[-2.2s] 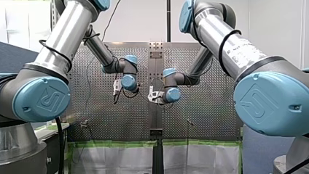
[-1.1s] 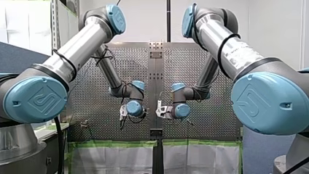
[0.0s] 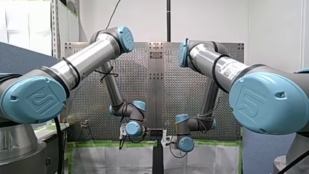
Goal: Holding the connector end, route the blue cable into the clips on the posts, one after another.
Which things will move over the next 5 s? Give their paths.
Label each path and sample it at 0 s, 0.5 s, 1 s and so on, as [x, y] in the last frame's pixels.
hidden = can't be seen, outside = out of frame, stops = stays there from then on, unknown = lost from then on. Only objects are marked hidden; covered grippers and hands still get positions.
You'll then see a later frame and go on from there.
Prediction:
thin blue cable with connector: [118, 82] [119, 83] [121, 84] [122, 84] [123, 84] [125, 85] [126, 85] [127, 85] [128, 85] stops
robot's left gripper: [145, 131] [147, 141] [152, 145] [158, 147] [165, 141] [170, 137] [175, 134] [178, 131] [182, 137] [185, 129] [185, 128]
robot's right gripper: [174, 142] [180, 157] [184, 148] [188, 139] [193, 141] [200, 140] [207, 134] [207, 133] [209, 133] [212, 132] [216, 131]

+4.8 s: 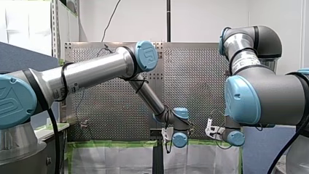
robot's right gripper: [215, 131] [216, 130] [217, 128] [217, 126] [217, 124] [219, 126] [218, 127] [216, 128] [218, 125] [218, 123] [218, 121]

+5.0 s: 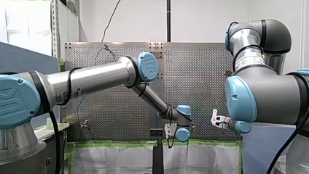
robot's left gripper: [187, 125] [185, 124] [184, 131] [186, 124] [184, 119] [185, 128] [183, 126] [182, 123] [175, 121] [177, 122] [178, 126]
robot's right gripper: [218, 121] [216, 120] [216, 120] [215, 118] [215, 117] [214, 117] [214, 116] [215, 114] [220, 114] [225, 114] [223, 114]

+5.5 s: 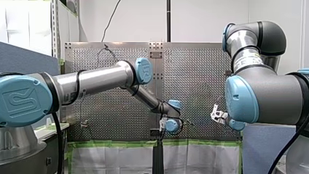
robot's left gripper: [182, 124] [184, 127] [185, 127] [190, 129] [192, 126] [193, 125] [193, 125] [195, 125] [194, 125] [190, 125] [187, 125]

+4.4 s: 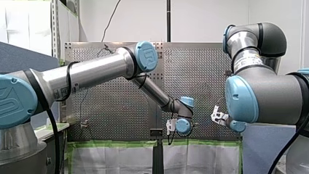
robot's left gripper: [191, 125] [187, 125] [187, 125] [188, 123] [189, 113] [180, 102] [170, 94] [167, 84] [160, 82] [153, 82] [149, 80]

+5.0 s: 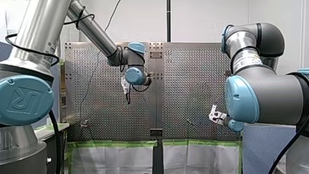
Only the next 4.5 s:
robot's left gripper: [149, 80] [146, 76] [141, 84] [135, 95] stops
robot's right gripper: [218, 116] [218, 108] [219, 96] [218, 100] [217, 103] stops

